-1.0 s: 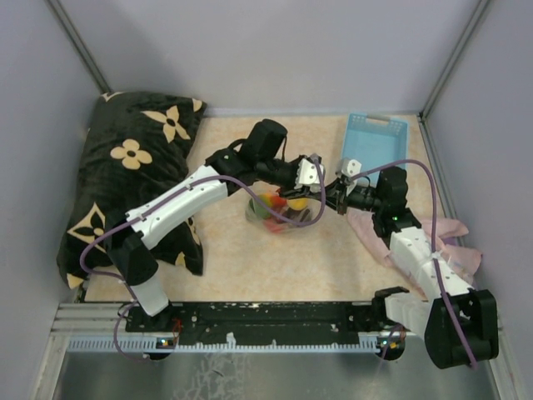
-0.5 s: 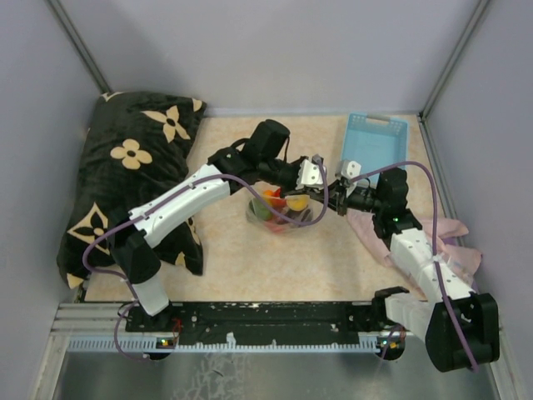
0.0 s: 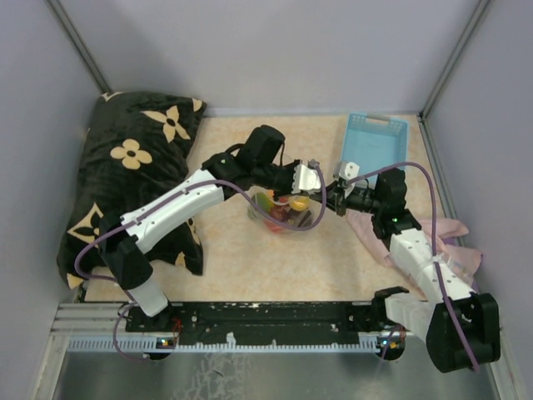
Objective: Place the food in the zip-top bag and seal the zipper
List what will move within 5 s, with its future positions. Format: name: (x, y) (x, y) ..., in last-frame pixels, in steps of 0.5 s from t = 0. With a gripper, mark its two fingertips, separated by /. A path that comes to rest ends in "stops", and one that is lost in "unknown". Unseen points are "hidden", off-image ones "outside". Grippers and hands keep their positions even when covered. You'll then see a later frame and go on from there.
clear dotted zip-top bag of fruit: (281, 210) (281, 210) (280, 210) (280, 210) (282, 209) (282, 210) (283, 213) (288, 212) (289, 207) (288, 202) (269, 182)
robot's left gripper: (308, 191)/(307, 192) (305, 190)/(305, 191) (307, 193)/(307, 193) (306, 193)/(306, 194) (295, 185)/(295, 186) (284, 185)/(284, 186) (287, 188)/(287, 189) (277, 191)/(277, 192) (261, 187)/(261, 188) (240, 183)/(240, 184) (223, 159)/(223, 160)
robot's right gripper: (310, 194)/(311, 194) (309, 197)/(310, 191) (306, 197)/(307, 192) (306, 192)/(306, 192) (316, 189)/(316, 189) (307, 196)/(309, 188) (304, 191)/(305, 190) (314, 185)/(315, 184) (319, 181)/(319, 181) (323, 176)/(323, 176) (320, 139)/(320, 139)

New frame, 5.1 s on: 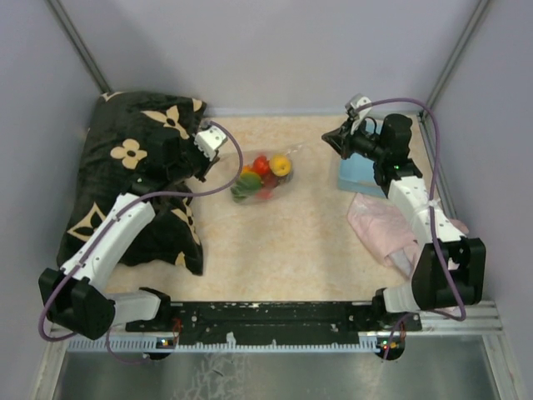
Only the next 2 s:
clear dotted zip-top bag of fruit: (262, 175) (249, 184) (262, 237) stops
robot's left gripper: (219, 157)/(220, 158) (225, 187)/(225, 188) (229, 222)/(235, 230) (194, 196)/(214, 201) (147, 192)/(176, 193)
robot's right gripper: (322, 136)/(322, 136) (324, 177)/(325, 177) (344, 182)/(357, 178) (367, 192)/(393, 194) (392, 201)/(421, 206)

